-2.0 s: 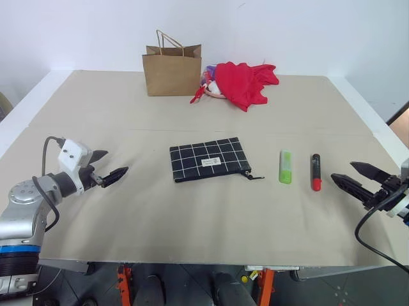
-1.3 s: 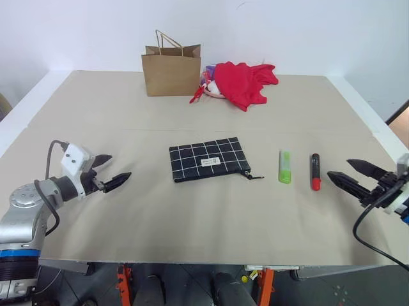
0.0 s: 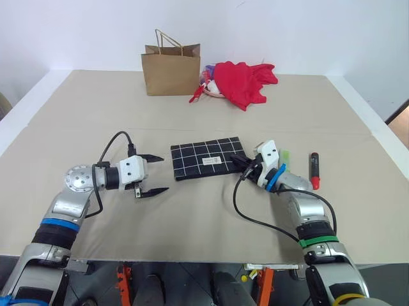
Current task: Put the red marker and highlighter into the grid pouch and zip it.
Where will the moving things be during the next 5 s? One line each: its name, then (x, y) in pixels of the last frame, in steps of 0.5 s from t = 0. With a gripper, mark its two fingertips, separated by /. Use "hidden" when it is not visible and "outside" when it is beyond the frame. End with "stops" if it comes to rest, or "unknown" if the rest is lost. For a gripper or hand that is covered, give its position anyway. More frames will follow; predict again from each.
black grid pouch: (210, 158) (210, 158) (211, 158) (212, 155) (219, 169) (216, 170) (220, 173) (229, 180) (230, 180) (227, 180) (227, 180)
left gripper: (164, 159)/(169, 188) (178, 157)/(183, 185) (185, 166)/(187, 181) (189, 164)/(188, 168) (187, 172)/(186, 177) (184, 174)/(183, 178) (188, 176)/(186, 180) (196, 182)/(194, 187) (198, 184)/(196, 189) (194, 185)/(192, 189) (194, 184)/(192, 189)
right gripper: (232, 154)/(230, 157) (232, 154)/(230, 157) (231, 156)/(229, 159) (249, 138)/(238, 148) (267, 159)/(249, 178) (263, 165)/(249, 180) (236, 170)/(234, 174) (197, 175)/(193, 184) (220, 162)/(208, 180) (304, 150)/(277, 153) (292, 168)/(270, 171)

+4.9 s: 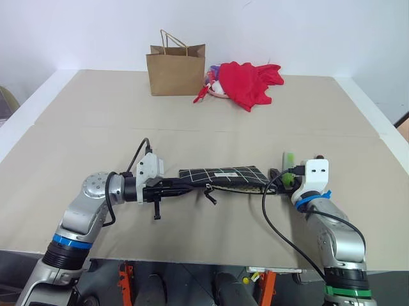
black grid pouch: (227, 180) (228, 182) (233, 185) (236, 188) (236, 183) (240, 187) (242, 192) (242, 192) (242, 192) (240, 189) (238, 185)
green highlighter: (288, 170) (279, 171) (272, 194) (272, 204) (261, 198) (253, 195) (254, 197) (254, 197) (255, 197) (253, 194) hidden
black marker with red cap: (320, 174) (322, 175) (322, 174) (321, 174) (323, 174) (322, 174) (316, 172) (302, 169) (287, 165) (281, 188) (268, 198)
left gripper: (194, 184)/(192, 189) (194, 185)/(193, 189) (199, 188)/(198, 193) (202, 188)/(201, 194) (207, 189)/(206, 194) (209, 190)/(208, 195) (209, 190)/(208, 195) (209, 190)/(207, 195) (208, 191)/(207, 196) (207, 187)/(206, 192) (209, 186)/(208, 191)
right gripper: (296, 168)/(270, 170) (282, 172)/(273, 177) (280, 191)/(275, 203) (282, 200)/(278, 215) (270, 194)/(265, 214) (312, 173)/(295, 185) (333, 165)/(314, 170) (316, 166)/(303, 172) (299, 166)/(293, 175) (293, 190)/(289, 200) (279, 198)/(276, 208)

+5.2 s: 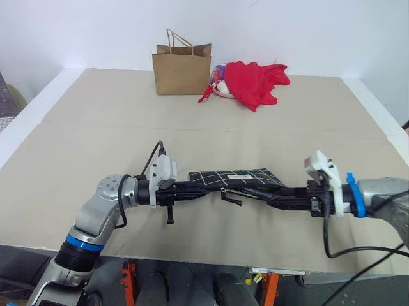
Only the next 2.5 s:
black marker with red cap: (259, 193) (237, 181) (236, 179) hidden hidden hidden
left gripper: (211, 187)/(210, 192) (207, 183)/(206, 187) (205, 178)/(204, 183) (206, 180)/(205, 185) (203, 182)/(202, 187) (201, 184)/(199, 189)
right gripper: (270, 193)/(267, 202) (250, 181)/(250, 214) (226, 171)/(225, 201) (231, 175)/(230, 192) (265, 178)/(264, 187) (291, 179)/(291, 184)

